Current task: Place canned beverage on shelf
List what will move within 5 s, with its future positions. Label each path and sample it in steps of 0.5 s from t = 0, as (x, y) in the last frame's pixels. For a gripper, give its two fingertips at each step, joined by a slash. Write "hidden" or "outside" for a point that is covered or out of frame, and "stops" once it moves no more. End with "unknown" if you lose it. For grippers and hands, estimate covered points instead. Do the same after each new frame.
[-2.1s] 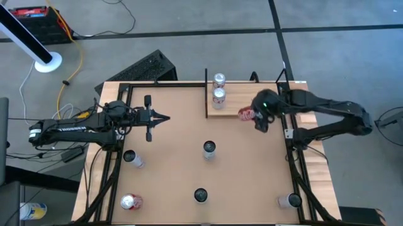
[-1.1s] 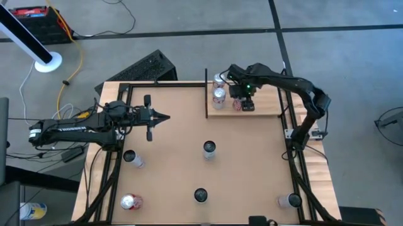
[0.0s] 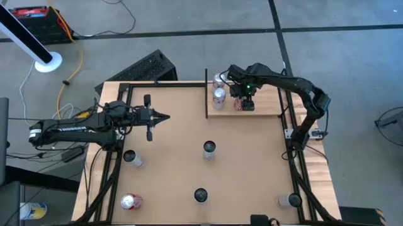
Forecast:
red soda can: (240, 101) (239, 101) (240, 101) (240, 100) (241, 100) (241, 100) (239, 99) (237, 96) (236, 95) (236, 90) (237, 85)
robot's left gripper: (170, 116)/(170, 116) (170, 116)/(170, 116) (170, 116)/(170, 116) (170, 116)/(170, 116) (170, 116)/(170, 116) (169, 109)/(169, 109) (167, 105)/(167, 105) stops
robot's right gripper: (245, 106)/(245, 93) (244, 105)/(244, 92) (246, 105)/(246, 92) (258, 105)/(260, 92) (257, 108)/(264, 96) (249, 112)/(250, 108) (246, 103)/(246, 103) (247, 108)/(247, 108) (237, 103)/(237, 103) (238, 91)/(238, 91) (238, 88)/(238, 88)

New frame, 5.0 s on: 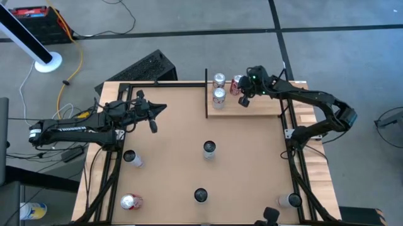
robot's left gripper: (167, 105)/(167, 105) (167, 106)/(167, 106) (169, 124)/(169, 124) (147, 176)/(147, 176) (129, 209)/(129, 209) (136, 201)/(132, 207) (139, 194)/(132, 207) (136, 196)/(130, 210) (134, 197)/(128, 210) (131, 188)/(126, 202) (130, 181)/(127, 194)
robot's right gripper: (238, 88)/(238, 88) (236, 99)/(236, 98) (225, 131)/(225, 131) (216, 150)/(216, 149) (214, 155)/(214, 154) (214, 154)/(214, 154) (215, 155)/(215, 155) (216, 159)/(216, 159) stops

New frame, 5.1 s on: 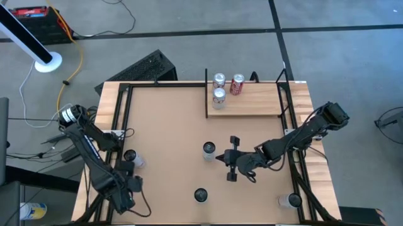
robot's left gripper: (130, 180)/(128, 193) (126, 188)/(126, 202) (126, 180)/(130, 192) (117, 180)/(128, 185) (120, 176)/(131, 180) (122, 171)/(133, 175) (126, 165)/(135, 171) (129, 159)/(137, 167) (130, 149)/(138, 157) (132, 145)/(141, 153) (135, 137)/(142, 144)

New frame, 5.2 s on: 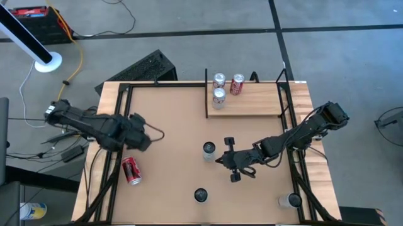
robot's left gripper: (136, 128)/(144, 135) (132, 108)/(141, 113) (135, 97)/(144, 101) (139, 98)/(148, 101) (141, 99)/(151, 104) (150, 96)/(158, 102) (141, 161)/(150, 167) (121, 161)/(134, 166) (124, 159)/(136, 164) (118, 159)/(135, 164) (125, 174)/(142, 175)

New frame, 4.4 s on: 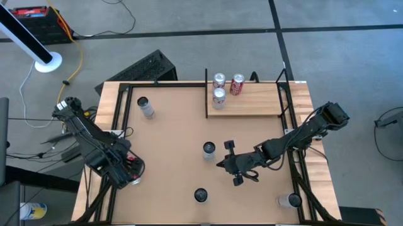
red soda can: (132, 171) (133, 169) (136, 169) (137, 167) (151, 159) (172, 150) (187, 143) stops
robot's left gripper: (119, 158)/(136, 163) (124, 174)/(141, 175) (128, 176)/(144, 178) (129, 174)/(142, 177) (145, 166)/(154, 171) (185, 147)/(186, 161) (190, 139)/(190, 153) stops
robot's right gripper: (217, 165)/(217, 165) (217, 167)/(217, 167) (218, 169)/(218, 168) (217, 167)/(217, 167) (218, 161)/(218, 160) (213, 148)/(213, 147) (205, 149)/(201, 138) (197, 150)/(191, 132) (193, 151)/(186, 132) (190, 151)/(184, 133) (190, 148)/(185, 134)

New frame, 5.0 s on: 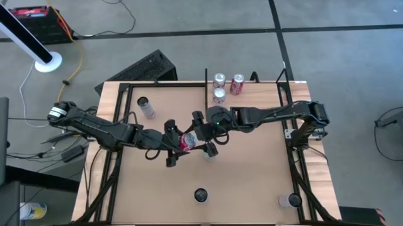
red soda can: (187, 142) (201, 126) (237, 99) stops
robot's left gripper: (189, 136)/(190, 152) (180, 132)/(183, 150) (165, 130)/(171, 145) (163, 132)/(170, 146) (165, 131)/(172, 145) stops
robot's right gripper: (190, 148)/(185, 134) (206, 131)/(203, 115) (238, 104)/(238, 90) (237, 100)/(238, 89) (236, 99)/(237, 88) (235, 100)/(236, 89) (236, 102)/(237, 90) (236, 102)/(237, 90) (235, 101)/(237, 89) (237, 100)/(239, 88) (238, 100)/(239, 88)

